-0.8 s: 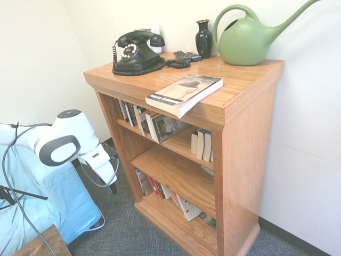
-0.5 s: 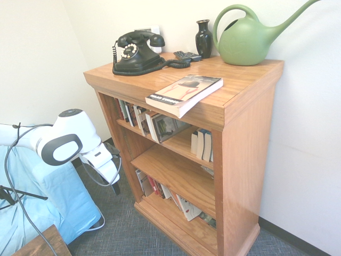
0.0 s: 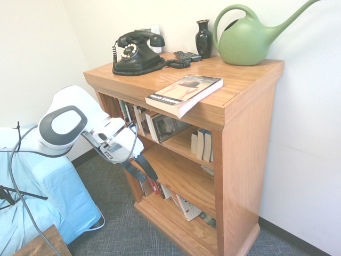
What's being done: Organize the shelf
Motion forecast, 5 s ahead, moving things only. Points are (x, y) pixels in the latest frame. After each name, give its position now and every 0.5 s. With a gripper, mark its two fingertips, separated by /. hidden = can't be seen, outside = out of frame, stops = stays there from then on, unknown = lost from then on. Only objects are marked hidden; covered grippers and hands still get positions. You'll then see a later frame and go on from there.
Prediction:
Milan Kundera paperback book: (184, 93) (184, 93) (184, 93) (184, 93) (184, 93) (185, 93) (186, 92) (185, 92) (165, 95) (133, 124) (131, 143)
gripper: (153, 179)/(141, 179) (163, 125)/(158, 143) (165, 92)/(163, 116) (176, 82)/(173, 107) (180, 85)/(177, 110) (177, 85)/(176, 103) (179, 91)/(178, 98) (178, 94)/(178, 96) (159, 94)/(159, 96) (122, 120)/(121, 121) (119, 149)/(118, 149)

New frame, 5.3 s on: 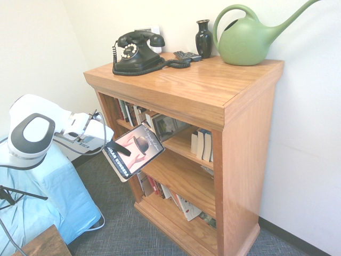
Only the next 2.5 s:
Milan Kundera paperback book: (134, 151) (145, 143) (151, 137) (156, 134) (160, 133) (162, 132)
gripper: (126, 153)/(126, 153) (140, 145)/(139, 145) (147, 138)/(146, 138) (152, 135)/(151, 135) (157, 133)/(156, 133) (158, 133)/(157, 132)

